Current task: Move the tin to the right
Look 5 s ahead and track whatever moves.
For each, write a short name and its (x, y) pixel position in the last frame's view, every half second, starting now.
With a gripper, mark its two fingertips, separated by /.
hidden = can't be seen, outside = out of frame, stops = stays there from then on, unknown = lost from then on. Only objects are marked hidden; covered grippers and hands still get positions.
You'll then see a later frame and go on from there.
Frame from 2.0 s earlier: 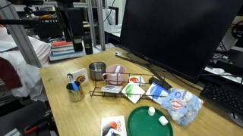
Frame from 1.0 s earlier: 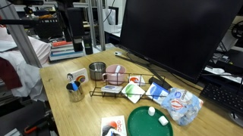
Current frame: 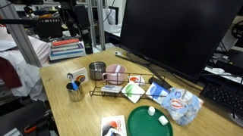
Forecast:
gripper: (86, 41)/(74, 37) (91, 41)/(79, 38) (91, 41)/(79, 38) (91, 45)/(80, 42) (93, 49)/(82, 46) (92, 51)/(81, 48) (95, 61)/(85, 58) (101, 66)/(91, 65) (102, 69)/(94, 67) (100, 68)/(97, 68) (98, 68)/(97, 68)

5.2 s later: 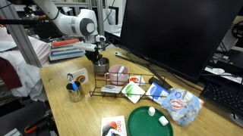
steel tin with red base: (101, 66) (99, 56) (107, 46) (107, 46) (106, 49) (104, 60) (94, 80) (89, 88) (86, 91) (83, 98) (82, 105)
gripper: (96, 66)/(95, 66) (92, 55)/(91, 55) (100, 45)/(100, 45) (101, 44)/(101, 44) (101, 45)/(100, 45) (101, 57)/(101, 57) (96, 73)/(96, 72) (91, 82)/(91, 81) (90, 83)/(90, 83) (86, 90)/(86, 89) (85, 97)/(86, 96)

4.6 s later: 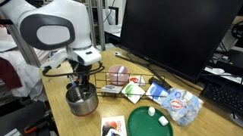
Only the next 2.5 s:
steel tin with red base: (82, 99) (82, 106) (82, 113) (82, 115) stops
gripper: (86, 91)/(86, 90) (86, 98)/(86, 96) (87, 103)/(88, 101) (87, 105)/(88, 103) (88, 106)/(92, 95) (93, 88)/(97, 76)

